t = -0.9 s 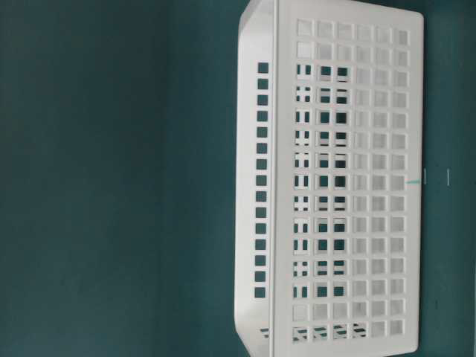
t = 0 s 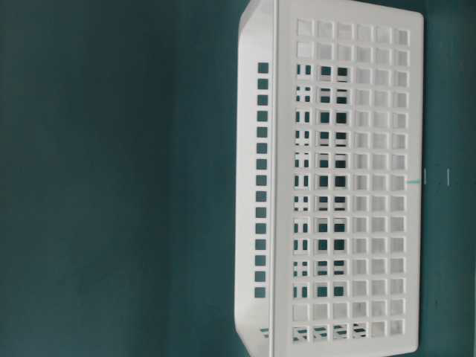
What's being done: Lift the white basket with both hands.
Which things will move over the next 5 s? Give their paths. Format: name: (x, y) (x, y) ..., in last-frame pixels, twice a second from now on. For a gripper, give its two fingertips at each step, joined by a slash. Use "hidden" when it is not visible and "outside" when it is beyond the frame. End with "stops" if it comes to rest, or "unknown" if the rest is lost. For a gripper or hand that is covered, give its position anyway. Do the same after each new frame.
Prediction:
white plastic basket: (327, 179) (327, 179) (327, 179) (327, 179) (327, 179) (327, 179) (327, 179) (327, 179) (326, 184) (317, 180) (309, 177)
left gripper: outside outside outside outside (199, 351)/(199, 354) (230, 318)/(230, 322) (297, 292)/(297, 295) (305, 294)/(305, 297) (311, 332)/(318, 339) (301, 329)/(310, 335) (293, 327)/(302, 332)
right gripper: outside outside outside outside (223, 30)/(223, 27) (251, 49)/(251, 45) (306, 71)/(306, 67) (312, 72)/(312, 68) (327, 40)/(327, 32) (319, 35)/(319, 28) (311, 31)/(311, 24)

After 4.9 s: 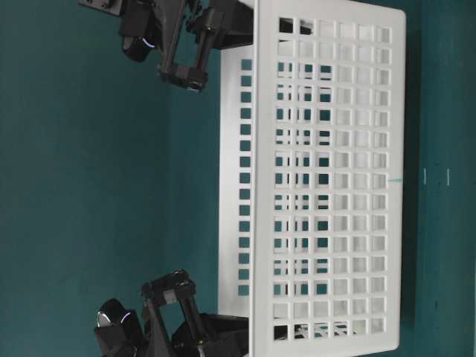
white plastic basket: (309, 177) (316, 179) (343, 184) (371, 184) (380, 184) (388, 185) (393, 185) (395, 185) (397, 188) stops
left gripper: (293, 326)/(302, 331) (290, 332)/(300, 338) outside outside outside outside outside outside (331, 355)/(339, 356) (307, 355)/(315, 356) (290, 355)/(297, 356)
right gripper: (312, 32)/(312, 25) (316, 25)/(316, 17) (337, 17)/(337, 9) (354, 3)/(354, 1) outside outside outside outside (368, 2)/(368, 0) outside outside

